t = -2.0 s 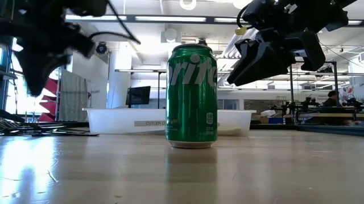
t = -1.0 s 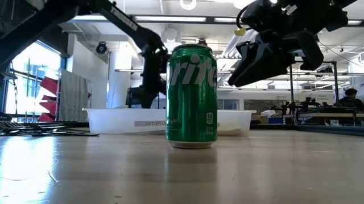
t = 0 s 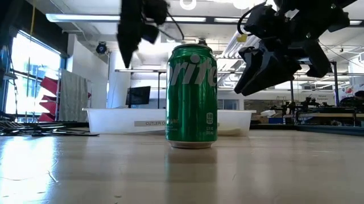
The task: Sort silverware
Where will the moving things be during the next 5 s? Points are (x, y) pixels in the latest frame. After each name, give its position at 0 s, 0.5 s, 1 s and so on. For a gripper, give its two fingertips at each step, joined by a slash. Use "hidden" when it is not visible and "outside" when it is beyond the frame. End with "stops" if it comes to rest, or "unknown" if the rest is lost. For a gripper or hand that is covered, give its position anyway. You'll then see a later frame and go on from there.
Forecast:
black plastic knife: (20, 132) (20, 132) (20, 132) (20, 132) (18, 132) (16, 132) (75, 92) (149, 91) hidden hidden hidden
robot's left gripper: (127, 69)/(127, 69) (47, 89)/(46, 88) (11, 127)/(4, 127) (25, 132)/(20, 133) (26, 134)/(21, 134) (14, 132)/(14, 132) (120, 62)/(120, 62) (151, 98)/(151, 98) (142, 114)/(141, 114) (119, 93)/(118, 95) (68, 92)/(68, 92)
robot's right gripper: (242, 94)/(237, 92) (237, 88)/(232, 86) (236, 86)/(231, 85) (237, 86)/(232, 85) (238, 87)/(233, 86) (239, 88)/(233, 86) (234, 84)/(229, 82) (235, 87)/(230, 85) (239, 91)/(234, 90) stops

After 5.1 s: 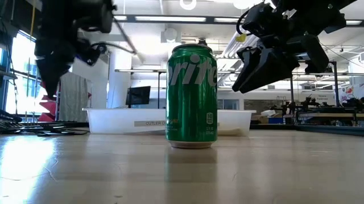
black plastic fork: (18, 129) (18, 129) (17, 130) (61, 76) (144, 81) hidden hidden hidden hidden hidden hidden
black plastic fork: (11, 131) (11, 131) (11, 131) (11, 131) (11, 131) (11, 131) (11, 131) (11, 131) (11, 131) (9, 131) (6, 124)
robot's left gripper: (51, 99)/(51, 99) (11, 126)/(10, 128) (11, 134)/(11, 134) (60, 78)/(60, 78) (149, 82)/(149, 82) (153, 119)/(153, 119) (133, 110)/(131, 112) (102, 77)/(102, 78) (8, 107)/(10, 107) outside outside
robot's right gripper: (240, 92)/(235, 91) (240, 90)/(234, 89) (240, 90)/(234, 89) (240, 89)/(234, 89) (236, 86)/(231, 85) (242, 92)/(237, 92) (242, 93)/(236, 91) (243, 93)/(238, 93) (241, 90)/(235, 90) stops

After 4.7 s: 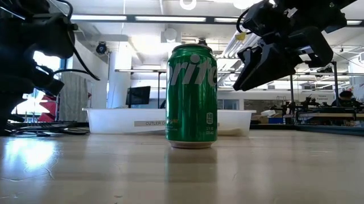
black plastic fork: (7, 132) (5, 117) (85, 75) (151, 94) hidden hidden hidden hidden hidden hidden hidden
black plastic utensil: (48, 131) (48, 131) (48, 131) (48, 131) (48, 131) (48, 131) (48, 131) (48, 131) (48, 131) (49, 129) (68, 101)
robot's left gripper: outside (0, 116)/(0, 116) (81, 74)/(81, 74) (163, 92)/(163, 92) (155, 117)/(154, 118) (124, 105)/(123, 106) (94, 73)/(94, 74) (43, 101)/(45, 102) (43, 125)/(46, 127) (48, 129)/(50, 130) (70, 100)/(70, 100)

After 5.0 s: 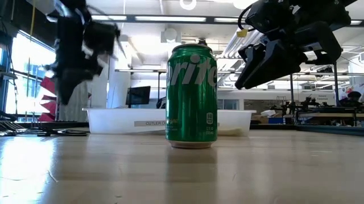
black plastic utensil: (63, 104) (143, 70) (154, 99) hidden hidden hidden hidden hidden hidden hidden hidden
black plastic fork: (30, 132) (30, 132) (30, 132) (30, 132) (30, 132) (30, 132) (30, 132) (28, 131) (24, 127) (20, 123) (51, 110)
robot's left gripper: (65, 104)/(65, 104) (148, 70)/(148, 70) (157, 112)/(157, 112) (151, 112)/(150, 113) (126, 83)/(126, 84) (48, 95)/(46, 95) (31, 135)/(29, 137) (36, 121)/(33, 123) (35, 132)/(32, 134) (24, 139)/(24, 140) (33, 88)/(33, 88)
robot's right gripper: (244, 88)/(238, 88) (241, 85)/(235, 84) (246, 91)/(240, 91) (246, 91)/(240, 90) (249, 94)/(243, 93) (246, 90)/(239, 89) (246, 90)/(240, 89) (247, 90)/(240, 90) (249, 90)/(242, 90) stops

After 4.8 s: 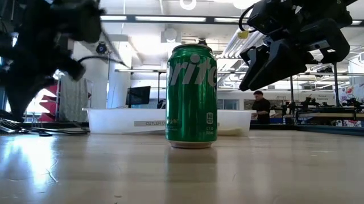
white plastic cutlery tray: (169, 121) (169, 121) (169, 121) (167, 121) (164, 121) (163, 121) (169, 121) (178, 121) stops
black plastic fork: (18, 121) (99, 93) (149, 91) (150, 110) hidden hidden hidden hidden hidden hidden hidden
robot's left gripper: (15, 116)/(15, 116) (106, 74)/(106, 74) (160, 90)/(160, 90) (147, 115)/(147, 115) (140, 113)/(139, 114) (117, 89)/(117, 90) (83, 118)/(83, 119) (116, 114)/(116, 114) (74, 104)/(74, 104) (18, 124)/(17, 124) (17, 130)/(13, 134)

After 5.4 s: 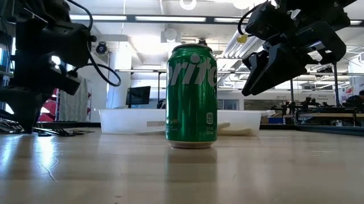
black plastic fork: (35, 131) (38, 131) (44, 128) (51, 125) (54, 131) (57, 134) (59, 134) stops
robot's left gripper: (32, 125)/(28, 129) (25, 134)/(23, 137) (31, 128)/(31, 128) (31, 124)/(31, 124) (40, 125)/(38, 125) (55, 132)/(53, 133) (55, 139)/(53, 140) (53, 139)/(50, 140) (52, 138)/(50, 138) (53, 133)/(51, 132) (59, 134)/(59, 134)

